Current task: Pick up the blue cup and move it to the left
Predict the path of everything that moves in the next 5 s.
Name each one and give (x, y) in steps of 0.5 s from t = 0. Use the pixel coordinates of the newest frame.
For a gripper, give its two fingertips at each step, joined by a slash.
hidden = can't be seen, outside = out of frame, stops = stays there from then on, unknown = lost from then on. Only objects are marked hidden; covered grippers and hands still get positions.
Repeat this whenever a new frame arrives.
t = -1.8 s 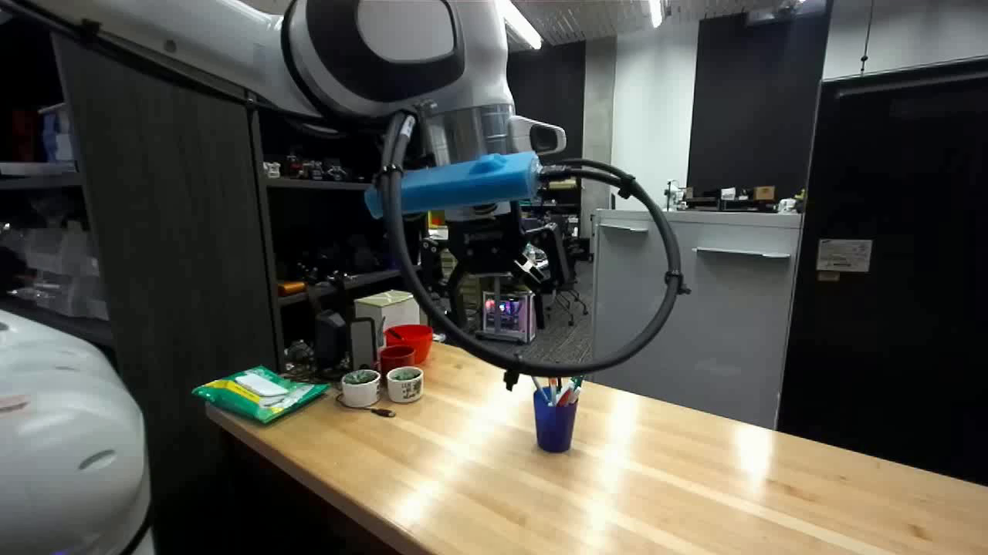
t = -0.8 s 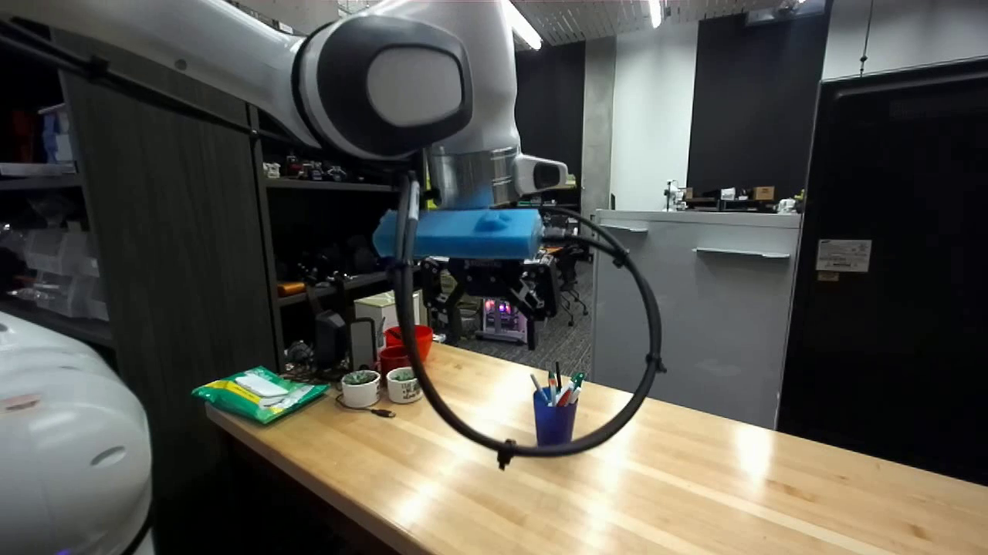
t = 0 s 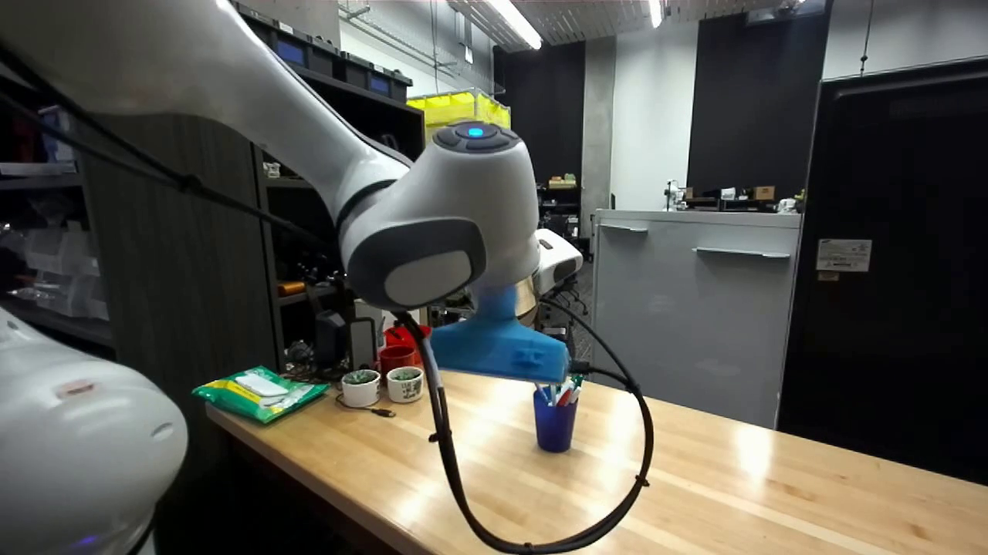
gripper: (549, 380)/(489, 371) (542, 415)/(487, 403) (532, 440)/(479, 427) (538, 430)/(489, 421) (567, 406)/(519, 403) (578, 404)/(532, 402) (587, 398)/(541, 396) (580, 406)/(537, 402) (576, 404)/(539, 401) (575, 400)/(538, 397) (570, 381)/(533, 381)

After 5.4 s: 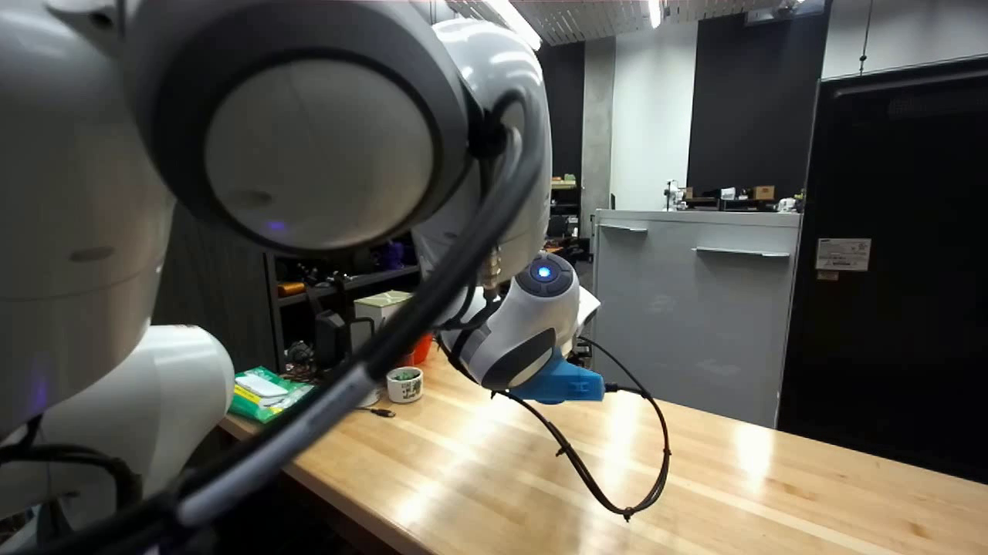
blue cup with pens: hidden (542, 372) (542, 373) (544, 372) (570, 353) (636, 341) (702, 328) (763, 339) (808, 335) (815, 337) (817, 339)
gripper: (569, 370)/(530, 369) (562, 369)/(522, 368) (561, 370)/(521, 369) (561, 370)/(522, 369) (588, 351)/(548, 351) (645, 325)/(602, 326) (720, 323)/(670, 321) (785, 333)/(728, 328) (843, 333)/(779, 326) stops

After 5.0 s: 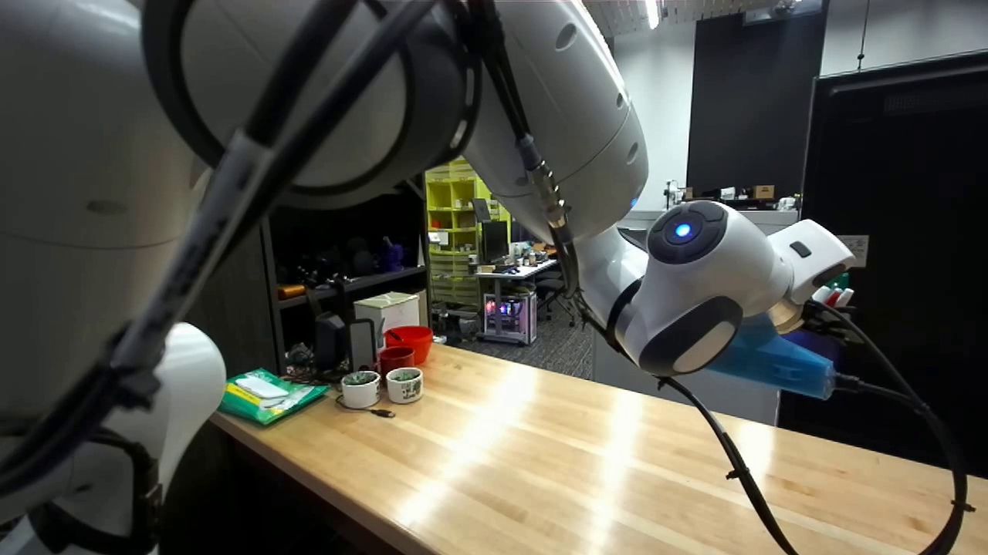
blue cup with pens: (817, 339) (881, 344) (954, 367) hidden hidden hidden hidden hidden hidden hidden hidden
gripper: (843, 339)/(779, 330) (916, 335)/(841, 322) outside/(940, 334) outside outside outside outside stops

